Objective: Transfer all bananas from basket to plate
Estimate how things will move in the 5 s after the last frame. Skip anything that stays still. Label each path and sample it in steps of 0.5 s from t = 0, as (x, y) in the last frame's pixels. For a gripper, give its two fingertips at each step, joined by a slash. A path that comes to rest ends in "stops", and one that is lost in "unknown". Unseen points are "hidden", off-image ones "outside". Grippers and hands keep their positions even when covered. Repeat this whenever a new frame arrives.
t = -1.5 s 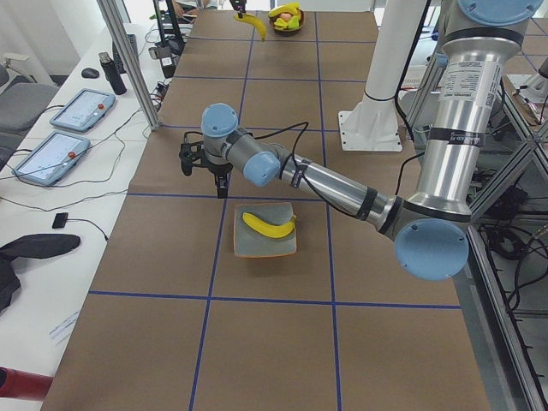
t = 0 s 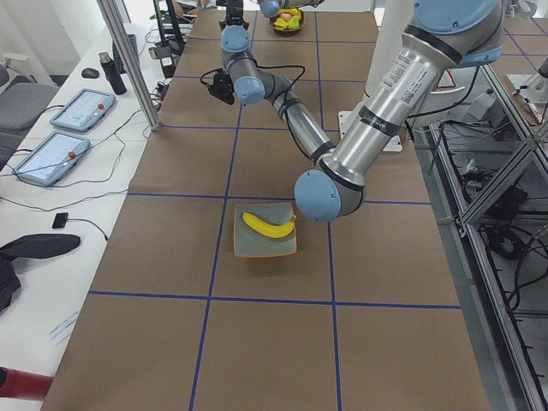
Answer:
long yellow banana: hidden hidden (236, 73) (236, 72) (236, 71) (236, 70) (237, 70) (237, 69) (243, 78) (253, 94) (257, 123)
robot's left gripper: (243, 108)/(223, 96) (249, 87)/(228, 79) (252, 82)/(231, 74) (251, 77)/(230, 69) (248, 74)/(227, 67) (247, 74)/(226, 67) (246, 73)/(227, 66) (240, 71)/(231, 68) (240, 70)/(231, 67) (250, 85)/(242, 80) (267, 117)/(260, 109)
robot's right gripper: (231, 45)/(238, 45) (229, 55)/(237, 56) (229, 58)/(237, 60) (229, 58)/(237, 60) (230, 56)/(238, 58) (231, 54)/(239, 56) (230, 52)/(239, 55) (231, 51)/(240, 54) (227, 43)/(246, 51) (228, 39)/(247, 46) (231, 41)/(247, 46)

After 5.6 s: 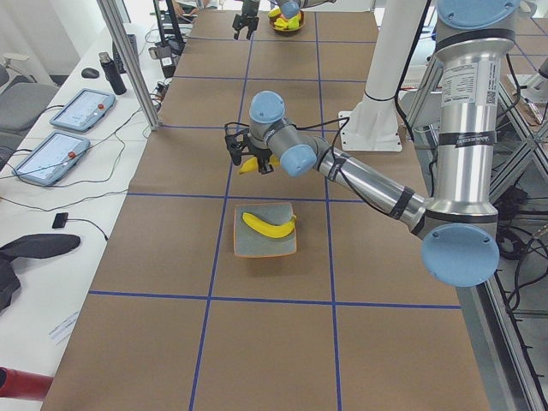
long yellow banana: (259, 164) (260, 197) (261, 228) (263, 229) (263, 230) (258, 232) (254, 232) (250, 231) stops
robot's left gripper: (262, 164)/(258, 154) (250, 204)/(249, 193) (249, 231)/(251, 220) (257, 233)/(259, 223) (251, 234)/(254, 225) (246, 235)/(250, 227) (246, 237)/(252, 223) (245, 235)/(253, 217) (241, 222)/(249, 202) (232, 195)/(235, 174) (231, 180)/(231, 159)
robot's right gripper: (236, 40)/(247, 40) (239, 38)/(249, 37) (240, 38)/(250, 37) (240, 38)/(250, 37) (240, 38)/(250, 37) (240, 38)/(250, 37) (240, 38)/(250, 37) (240, 37)/(250, 36) (240, 33)/(250, 32) (246, 30)/(253, 26) (254, 25)/(258, 18)

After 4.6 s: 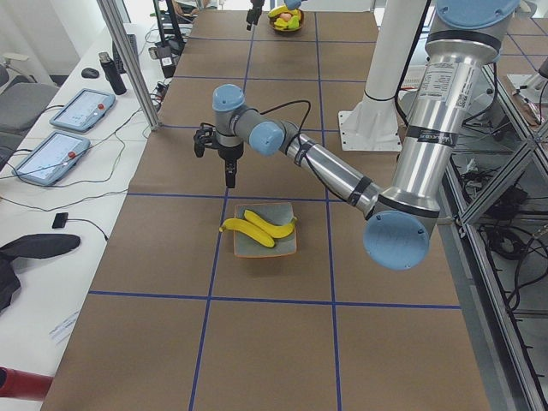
robot's left gripper: (231, 188)/(233, 167) (231, 180)/(231, 158) stops
robot's right gripper: (249, 30)/(255, 25) (255, 22)/(259, 15) (265, 12)/(268, 6) (277, 9)/(280, 3) (284, 6)/outside (288, 7)/outside (291, 12)/(295, 5) (292, 14)/(295, 7) (292, 14)/(295, 9) (292, 14)/(294, 11) (287, 12)/(288, 9)

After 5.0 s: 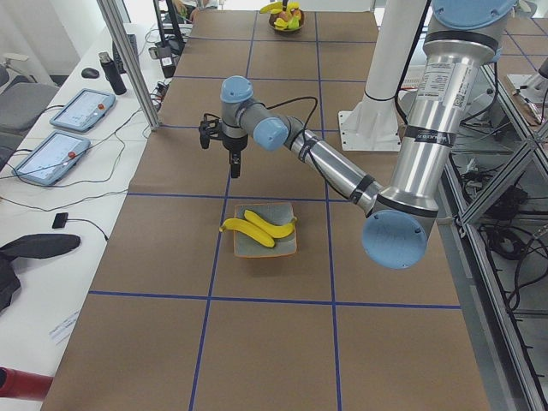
curved yellow banana: (278, 7) (264, 4) (250, 1) (244, 13) (240, 27) (245, 38) (257, 48) (269, 57) (266, 61) (262, 65) (261, 65)
robot's left gripper: (234, 177)/(234, 156) (234, 176)/(233, 155) (233, 176)/(233, 155) (232, 172)/(231, 151) (232, 154)/(228, 134) (238, 126)/(231, 105) (241, 99)/(235, 76) (253, 84)/(246, 62) (262, 73)/(253, 51) stops
robot's right gripper: (286, 12)/(287, 8) (276, 3)/outside outside (253, 3)/outside (248, 22)/(249, 19) (254, 47)/(255, 44) (267, 56)/(267, 54) (278, 60)/(277, 59) (277, 67)/(276, 66) stops

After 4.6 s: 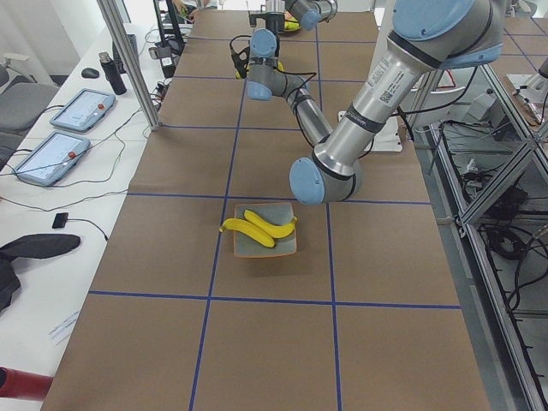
curved yellow banana: (260, 66) (262, 65) (263, 63) (265, 62) (265, 71) (266, 80) (265, 98) (259, 137) (256, 174) (259, 197) (269, 201)
robot's left gripper: (264, 74)/(255, 53) (263, 72)/(255, 53) (262, 72)/(254, 55) (261, 69)/(254, 54) (258, 66)/(255, 58) (258, 68)/(255, 60) (259, 95)/(256, 87) (256, 144)/(255, 136) (254, 187)/(255, 179) (258, 205)/(260, 198) (269, 209)/(272, 203)
robot's right gripper: (274, 68)/(274, 68) (274, 66)/(274, 67) (275, 63)/(275, 64) (275, 63)/(275, 63) (276, 62)/(276, 62) (275, 51)/(275, 54) (269, 39)/(271, 42) (261, 35)/(264, 36) (256, 34)/(260, 33) stops

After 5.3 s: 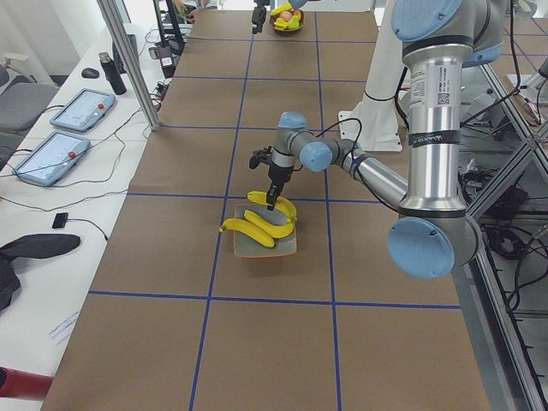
curved yellow banana: (275, 204) (270, 206) (270, 210) stops
robot's left gripper: (270, 209)/(273, 204) (267, 212)/(270, 208) (265, 216)/(268, 212) (264, 218)/(269, 212) (262, 214)/(272, 203) (255, 195)/(265, 184) (255, 171)/(261, 156) (243, 169)/(252, 153) (238, 175)/(249, 157) (240, 178)/(251, 160) (243, 180)/(253, 162)
robot's right gripper: (254, 34)/(259, 32) (253, 31)/(258, 29) (253, 29)/(258, 28) (252, 27)/(257, 26) (252, 27)/(256, 26) (251, 25)/(256, 23) (254, 17)/(258, 14) (262, 14)/(264, 9) (268, 8)/(270, 1) (282, 6)/outside (294, 9)/outside

